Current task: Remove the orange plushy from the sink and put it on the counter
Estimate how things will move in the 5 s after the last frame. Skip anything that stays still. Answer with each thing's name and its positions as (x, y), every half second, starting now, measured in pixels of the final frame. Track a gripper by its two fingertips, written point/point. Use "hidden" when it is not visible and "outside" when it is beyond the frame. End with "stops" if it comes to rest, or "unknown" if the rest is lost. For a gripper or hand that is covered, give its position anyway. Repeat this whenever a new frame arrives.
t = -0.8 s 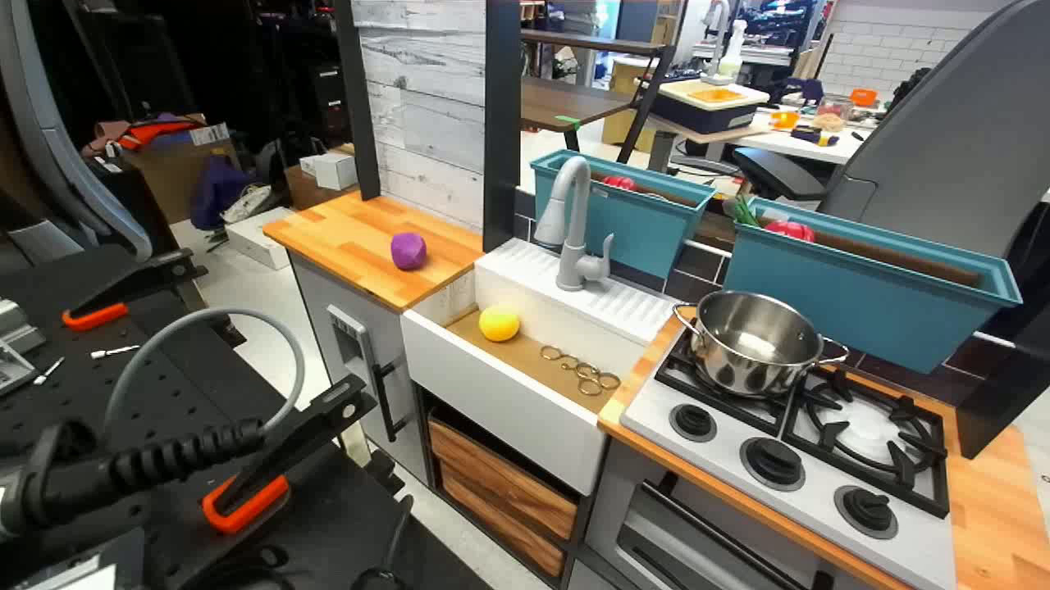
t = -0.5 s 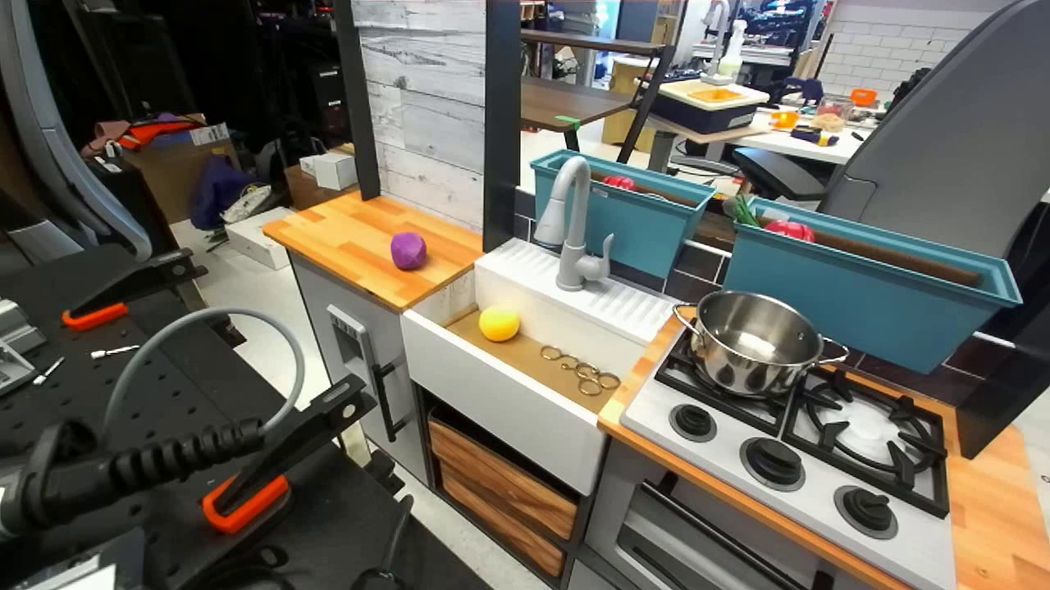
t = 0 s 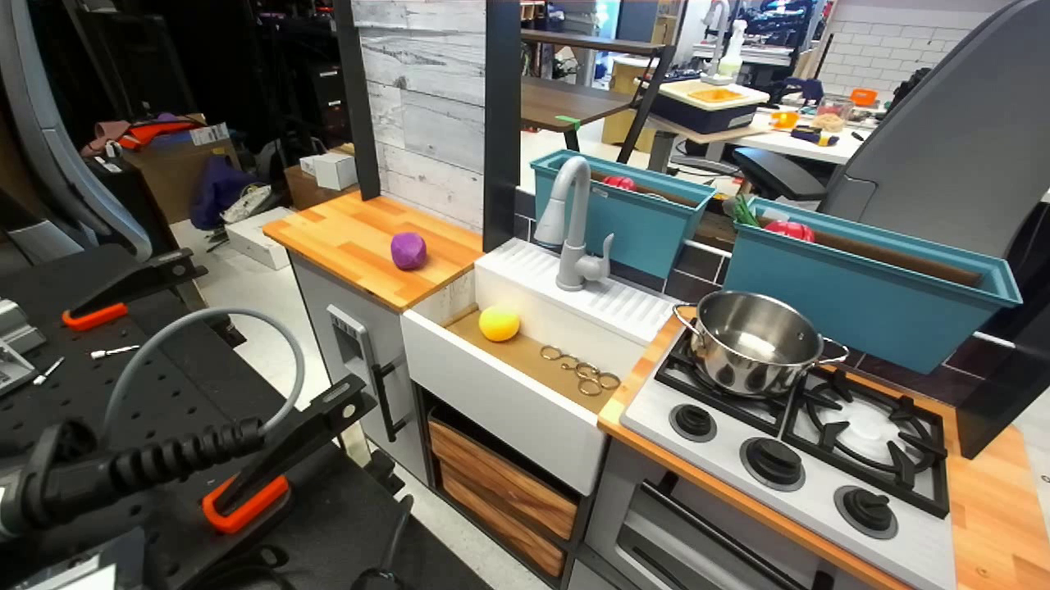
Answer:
gripper: outside outside outside outside (243, 32)/(215, 28) (380, 196)/(339, 172) (473, 285)/(435, 256) (491, 336)/(471, 302) (503, 352)/(489, 317) (504, 355)/(488, 324) (499, 343)/(491, 330)

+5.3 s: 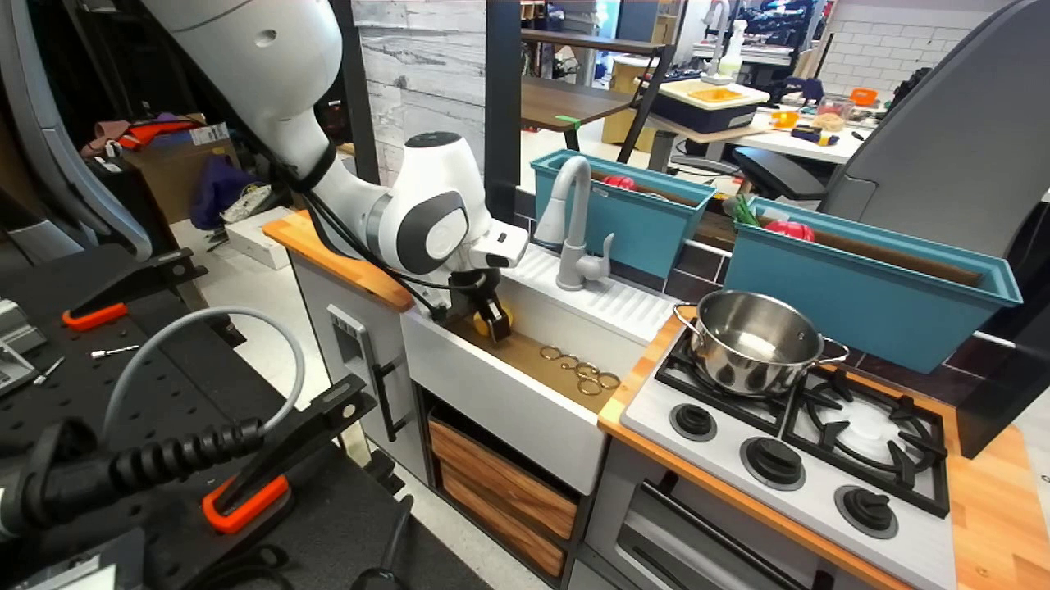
round orange-yellow plushy: (494, 320) (491, 315) (485, 293) (442, 253) (384, 207) (337, 182) (338, 226) (350, 230) (356, 225) (352, 224) (347, 223)
gripper: (496, 337)/(492, 333) (492, 333)/(492, 333) (485, 317)/(485, 317) (477, 254)/(477, 254) (396, 192)/(396, 192) (337, 202)/(337, 202) (339, 251)/(339, 251) (354, 248)/(353, 247) (364, 247)/(354, 230) (356, 254)/(337, 229) (331, 255)/(303, 234)

